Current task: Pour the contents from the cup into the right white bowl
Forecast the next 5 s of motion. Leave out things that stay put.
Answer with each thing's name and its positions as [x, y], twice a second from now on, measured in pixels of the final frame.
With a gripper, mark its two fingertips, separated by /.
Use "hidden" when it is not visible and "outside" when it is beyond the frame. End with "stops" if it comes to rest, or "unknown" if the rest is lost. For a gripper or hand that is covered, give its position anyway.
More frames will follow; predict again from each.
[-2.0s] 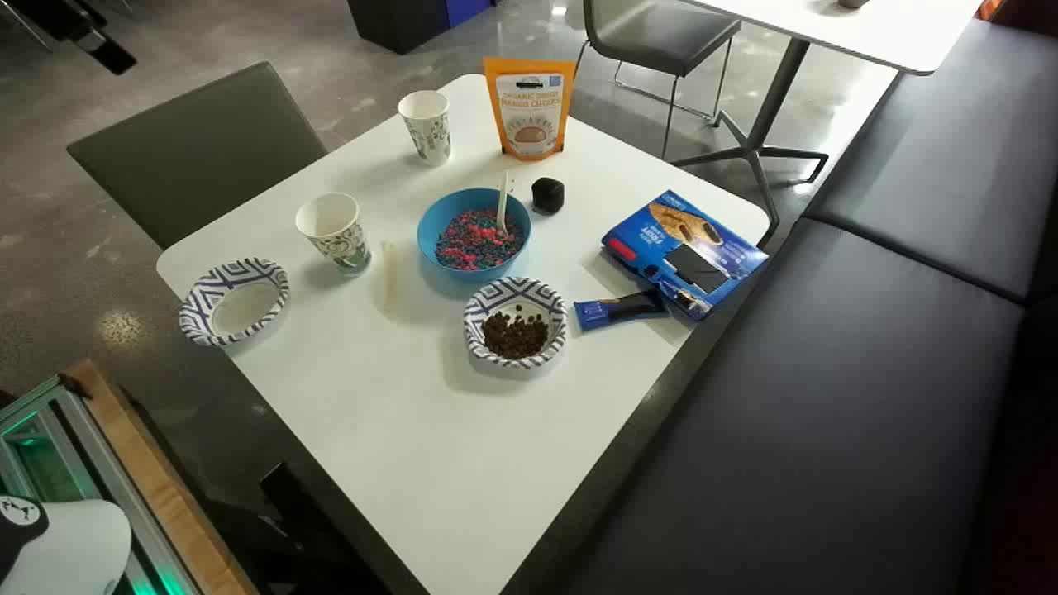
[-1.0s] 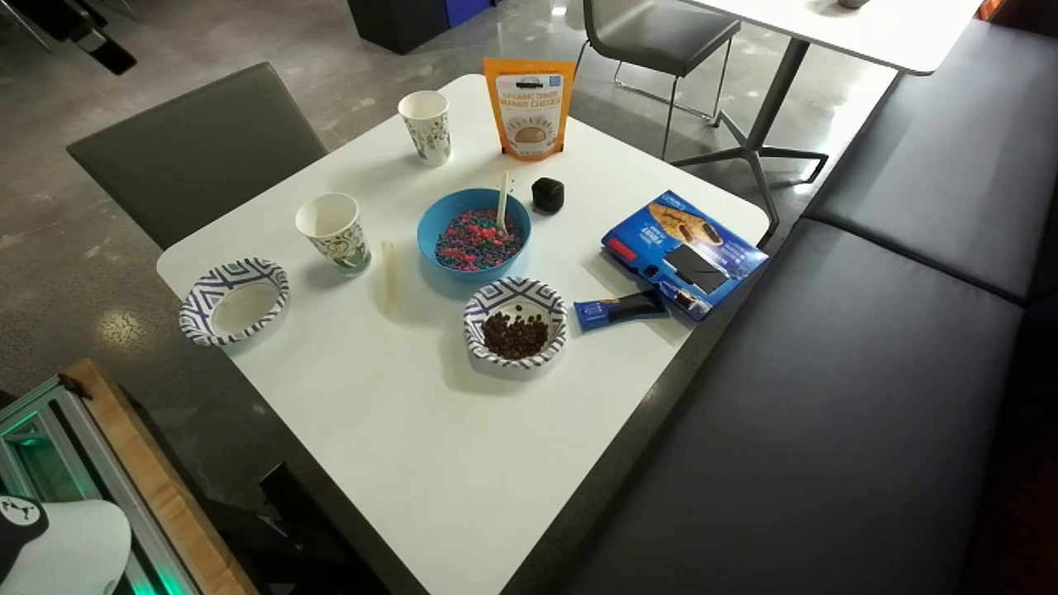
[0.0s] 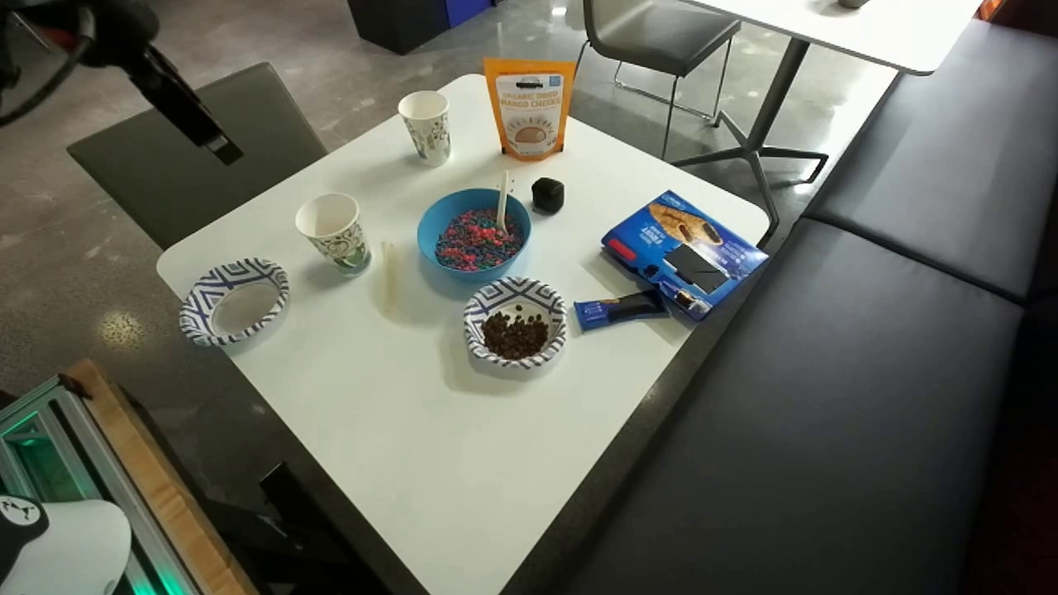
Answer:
patterned paper cup: [336, 231] [336, 231] [336, 231] [336, 231] [333, 224] [317, 188] [278, 134] [260, 121] [273, 126] [322, 142] [365, 155]
gripper: [236, 157]/[204, 120] [291, 200]/[256, 167] [322, 214]/[284, 187] [332, 213]/[305, 199] [325, 214]/[323, 212] [309, 176]/[308, 175] [262, 105]/[261, 104] [253, 101]/[252, 98] [251, 100]/[250, 98] [314, 81]/[312, 78] [367, 141]/[366, 137]

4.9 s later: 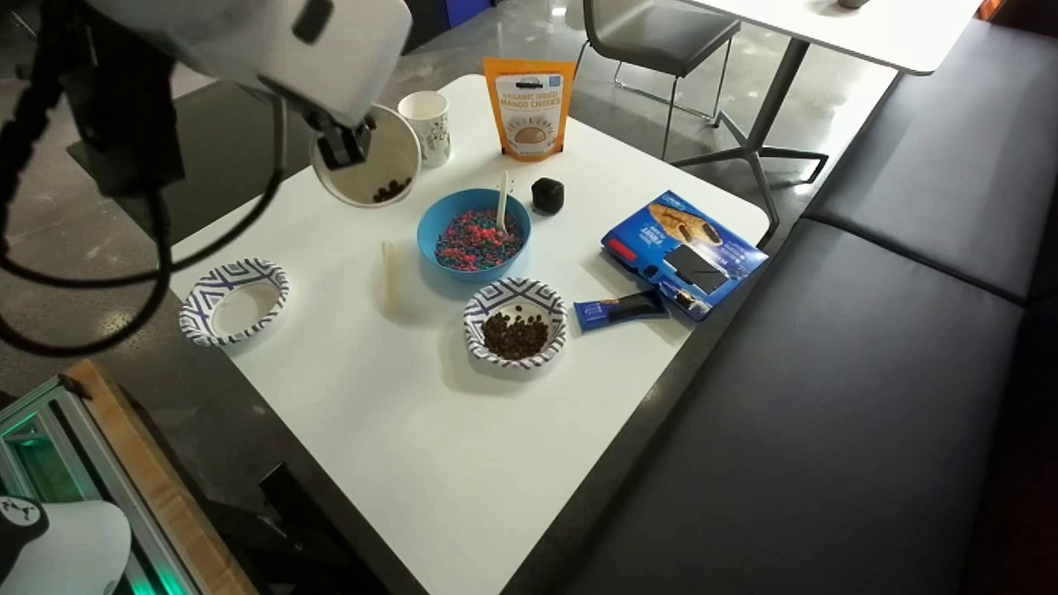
patterned paper cup: [365, 155] hidden hidden hidden [433, 212] hidden hidden hidden hidden [359, 137] [340, 126]
dark brown food pieces: [392, 190] hidden hidden hidden hidden hidden hidden hidden [517, 336] stops
gripper: [364, 130]/[363, 126] [349, 179]/[348, 175] [383, 190]/[383, 186] [402, 189]/[402, 186] [443, 201]/[443, 198] [477, 202]/[478, 200] [493, 192]/[494, 189] [506, 187]/[508, 185] [502, 189]/[504, 187] [424, 148]/[425, 146] [340, 101]/[340, 98]

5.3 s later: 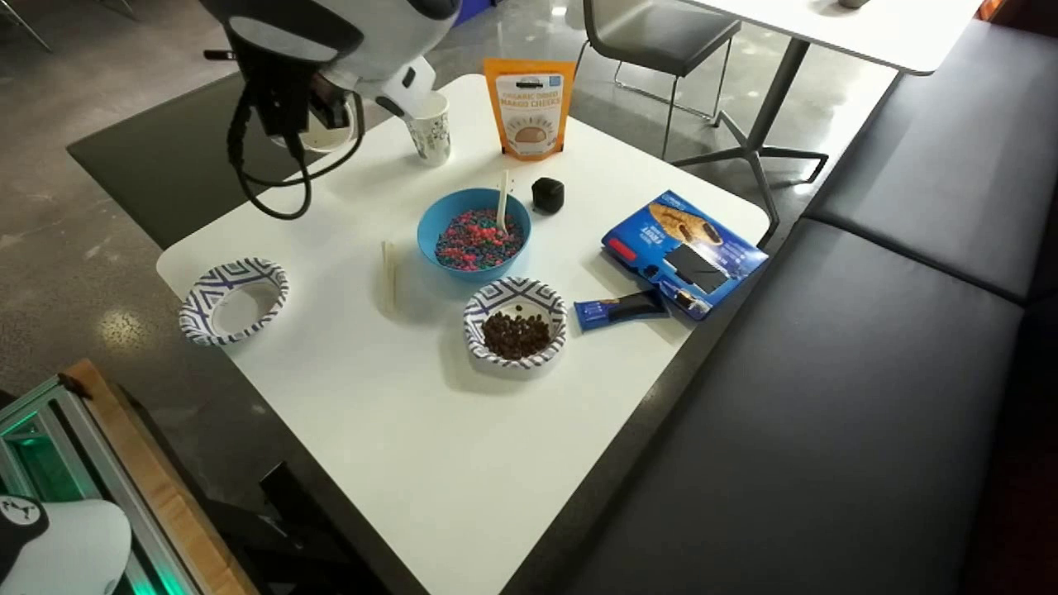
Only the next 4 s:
patterned paper cup: [321, 116] [324, 116] [328, 117] [347, 106] [377, 88] [406, 69] [414, 86] [420, 105] [425, 122]
gripper: [302, 97]/[302, 94] [291, 109]/[290, 106] [310, 107]/[308, 105] [334, 80]/[332, 79] [372, 65]/[370, 65] [390, 56]/[388, 56] [396, 59]/[377, 59] [365, 28]/[322, 27] [312, 26]/[272, 24]

